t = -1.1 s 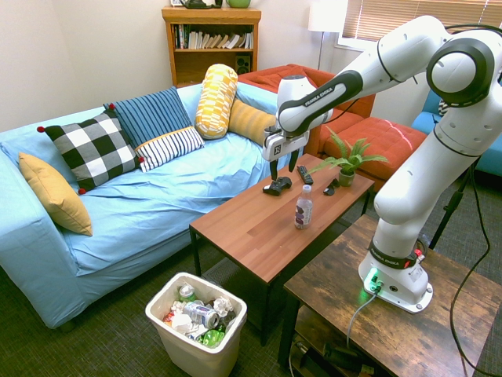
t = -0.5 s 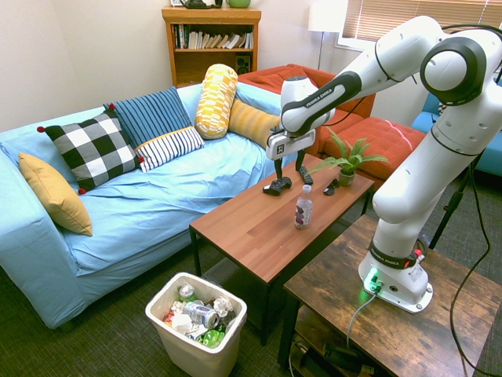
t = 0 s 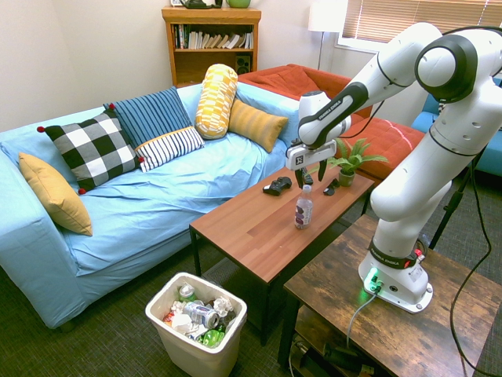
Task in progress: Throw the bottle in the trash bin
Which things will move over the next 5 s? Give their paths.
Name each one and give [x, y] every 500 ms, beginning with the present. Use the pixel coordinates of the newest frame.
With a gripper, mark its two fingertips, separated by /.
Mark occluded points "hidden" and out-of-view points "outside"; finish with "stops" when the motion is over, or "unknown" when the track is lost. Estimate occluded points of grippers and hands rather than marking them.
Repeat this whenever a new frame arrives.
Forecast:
clear plastic bottle with purple label: [304, 208] [304, 208] [304, 208] [303, 208] [303, 208] [295, 200] [270, 194] [231, 233] [192, 272] [181, 284] [179, 294]
robot gripper: [301, 188]/[320, 181] [302, 196]/[321, 190] [299, 198]/[319, 192] [297, 197]/[314, 193] [298, 197]/[310, 194] [292, 189]/[302, 186] [267, 184]/[276, 181] [223, 223]/[233, 218] [180, 263]/[190, 256] [167, 276]/[177, 268] [164, 277]/[179, 265]

